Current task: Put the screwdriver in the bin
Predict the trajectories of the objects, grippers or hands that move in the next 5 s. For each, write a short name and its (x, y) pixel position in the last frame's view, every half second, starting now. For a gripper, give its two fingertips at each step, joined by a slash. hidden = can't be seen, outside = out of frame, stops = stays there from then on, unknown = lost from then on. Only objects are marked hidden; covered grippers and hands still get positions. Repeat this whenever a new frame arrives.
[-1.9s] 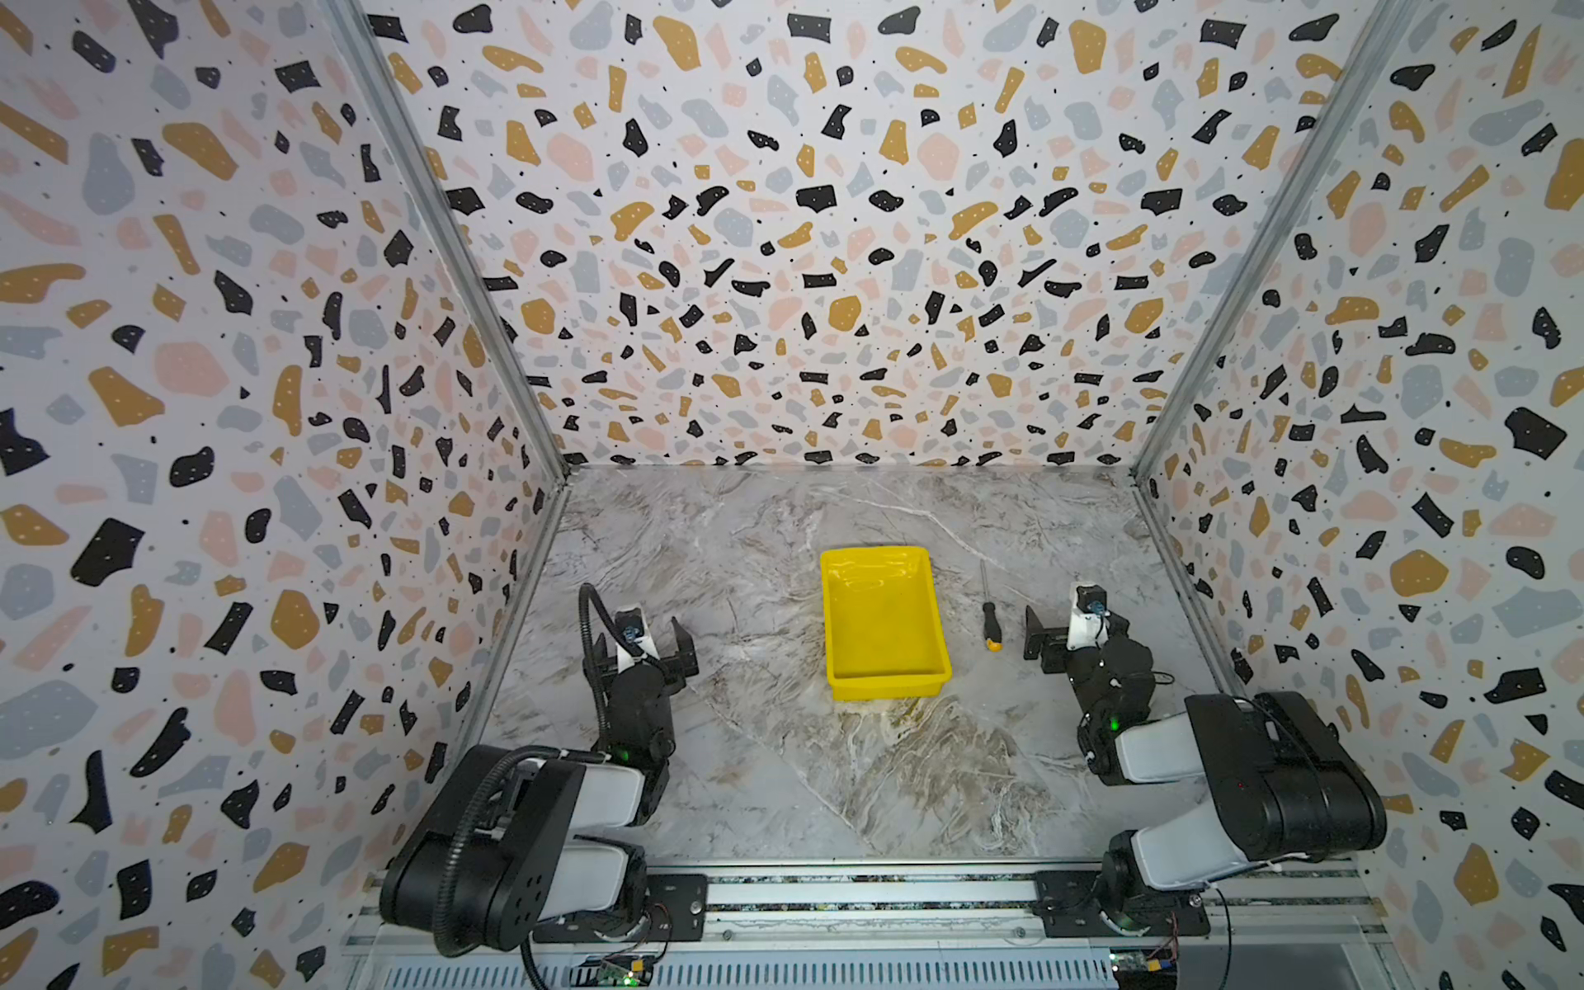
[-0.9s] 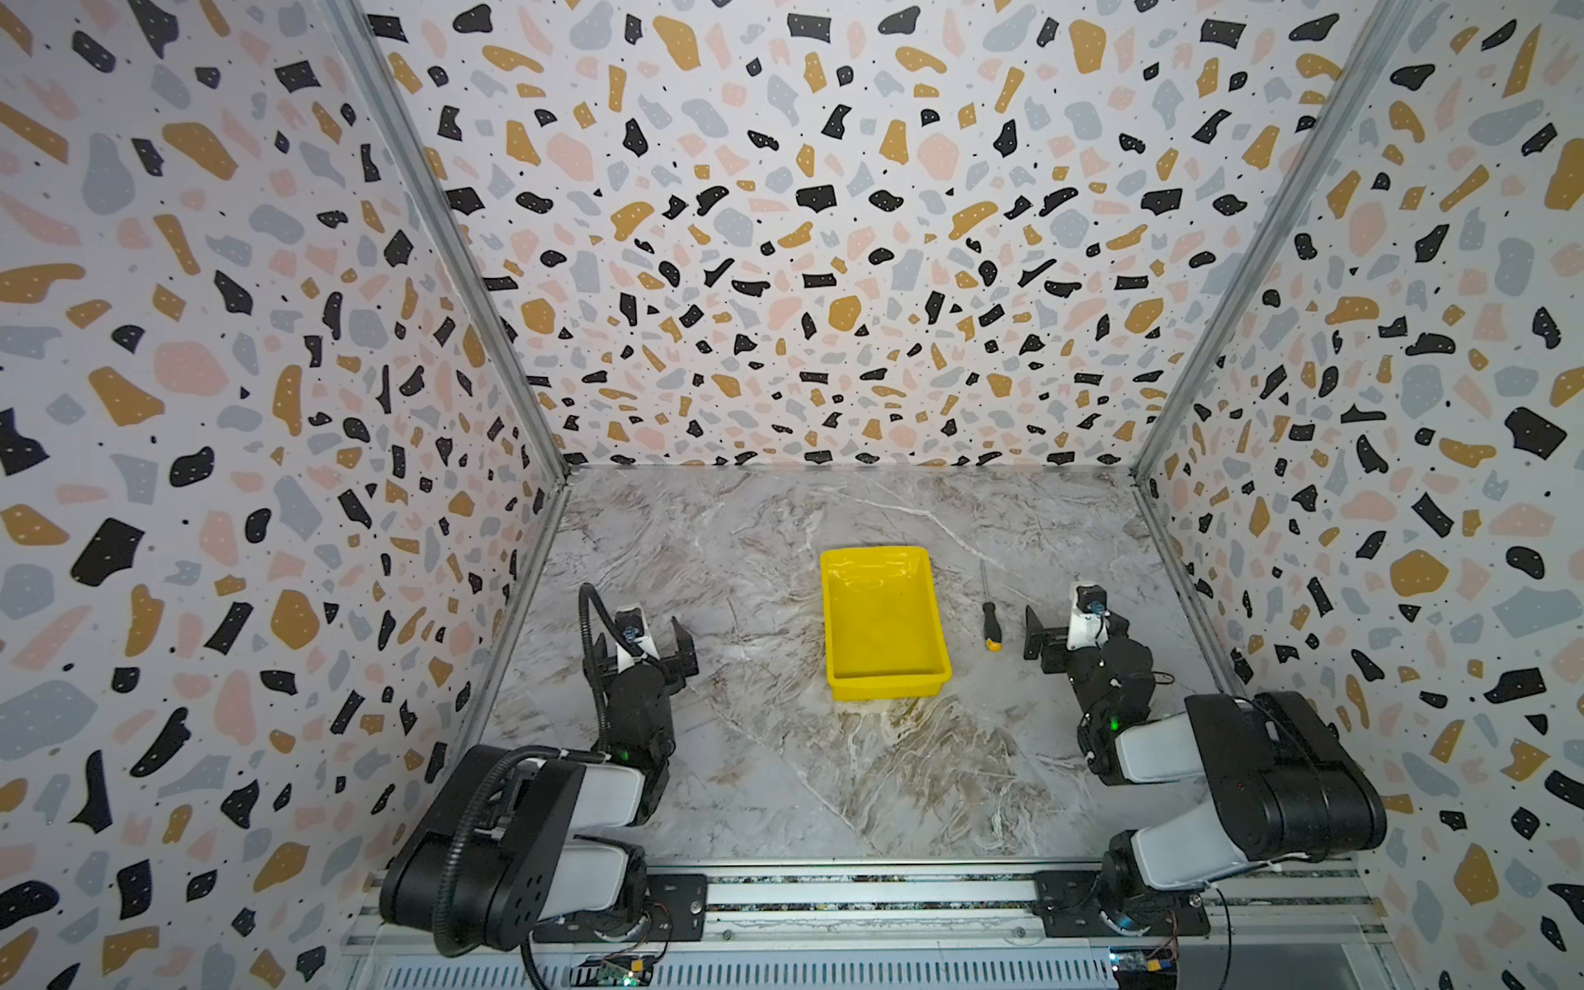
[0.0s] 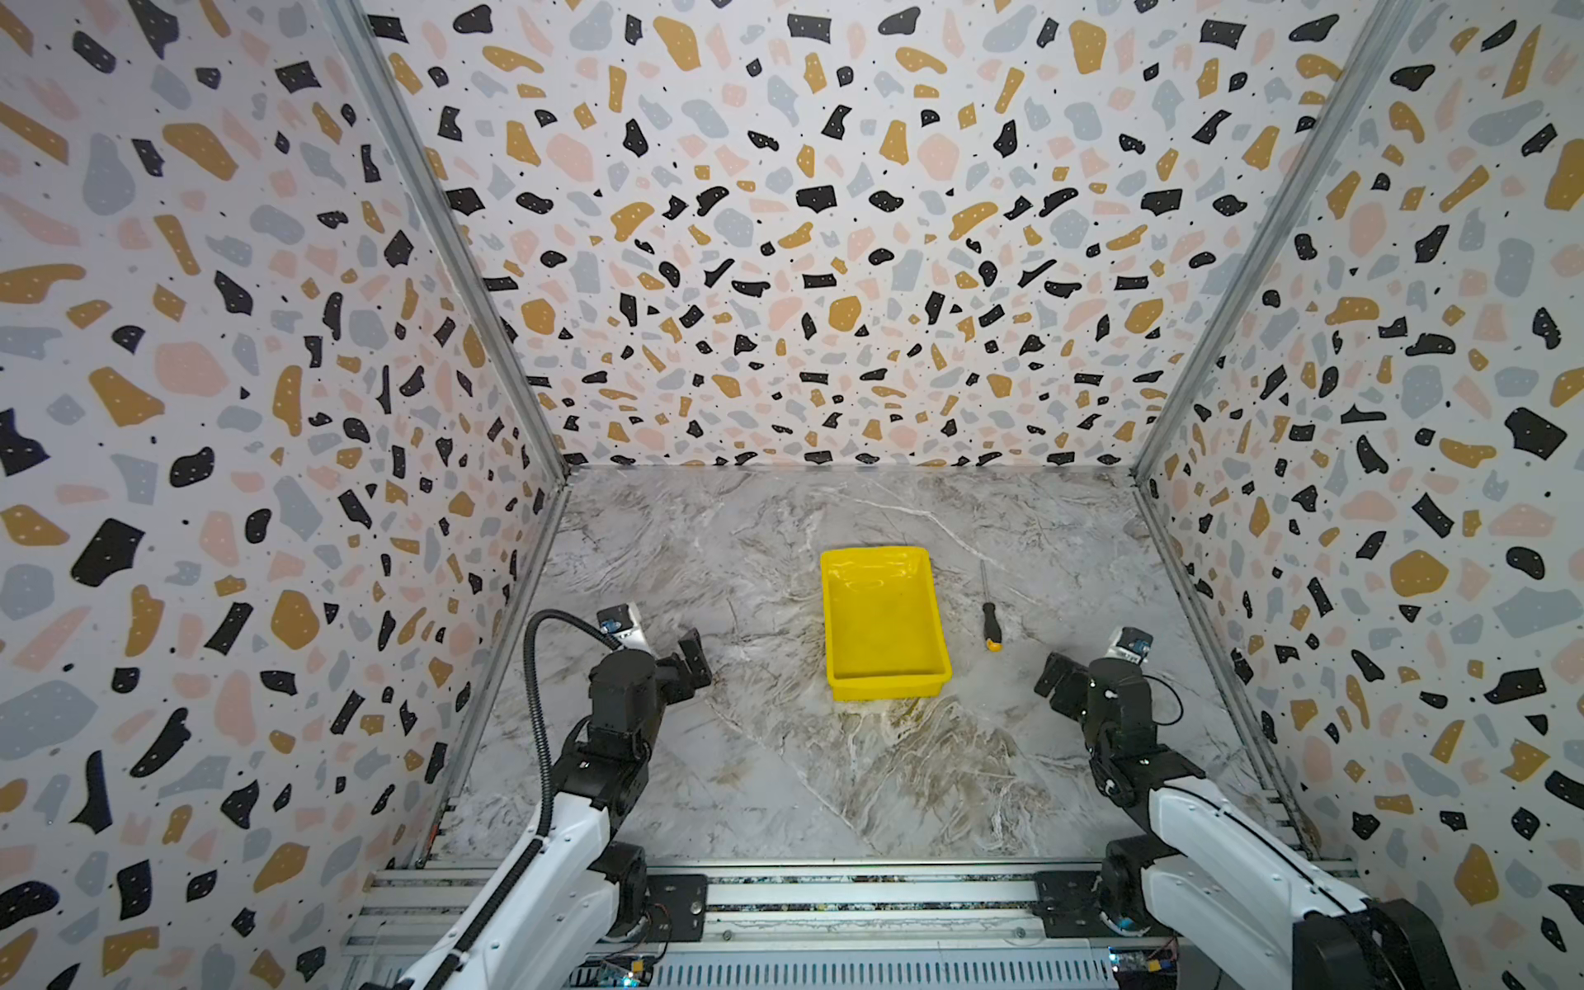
black and orange screwdriver: (990, 614) (990, 614) (990, 614) (990, 614) (990, 614) (990, 614) (989, 614) (982, 605) (928, 611) (862, 629) (855, 625)
left gripper: (629, 626)/(696, 631) (617, 647)/(677, 637) (601, 673)/(656, 643) (601, 673)/(656, 643) (601, 673)/(656, 643) (601, 673)/(656, 643) (601, 673)/(656, 643) (601, 672)/(661, 645) (606, 670)/(672, 648) stops
right gripper: (1047, 656)/(1106, 671) (1016, 640)/(1068, 650) (983, 614)/(1027, 619) (980, 630)/(1016, 635) (980, 635)/(1009, 639) (979, 636)/(1003, 639) (978, 636)/(999, 639) (973, 625)/(992, 628) (919, 632)/(936, 637) (852, 653)/(870, 658) (844, 649)/(863, 654)

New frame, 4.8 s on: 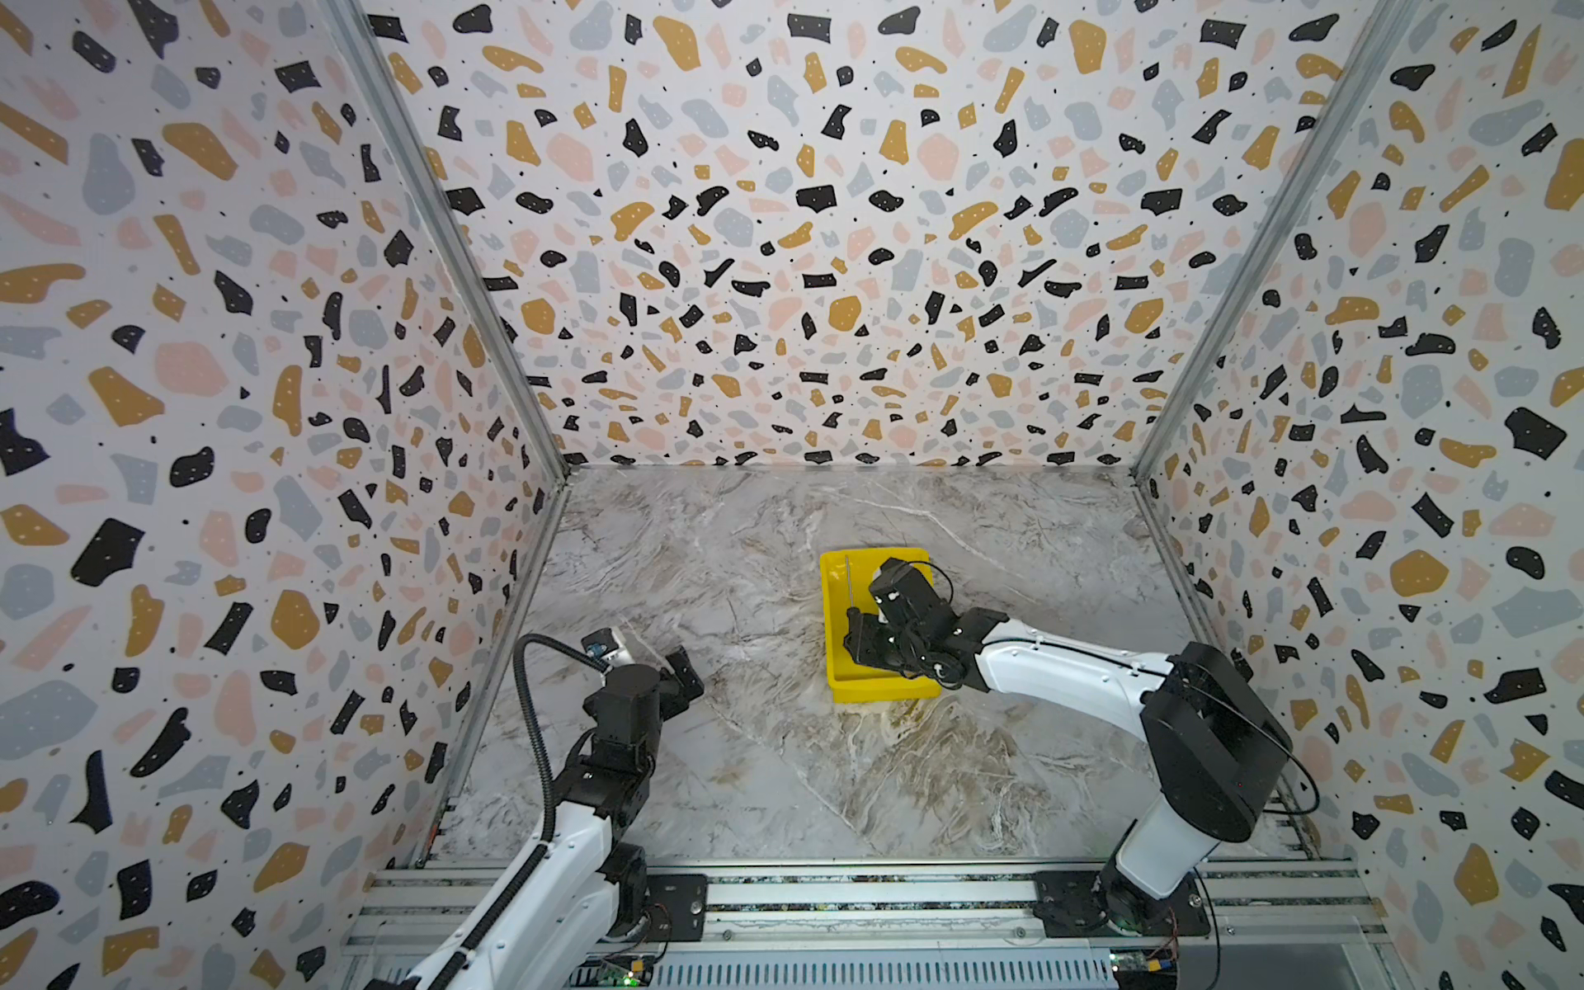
left gripper: (611, 668)/(681, 651) (611, 668)/(681, 651) (611, 668)/(681, 651) (611, 668)/(681, 651) (611, 668)/(681, 651) (611, 668)/(681, 651) (611, 668)/(681, 651) (611, 668)/(681, 651) (611, 668)/(681, 651) (609, 662)/(678, 644) (595, 631)/(666, 610)
right gripper: (846, 646)/(864, 651) (841, 653)/(861, 658) (839, 656)/(859, 661) (835, 660)/(874, 663) (879, 605)/(919, 614) (1014, 588)/(1063, 598) (1037, 581)/(1093, 586) (1047, 596)/(1111, 602) (1036, 598)/(1108, 605) stops

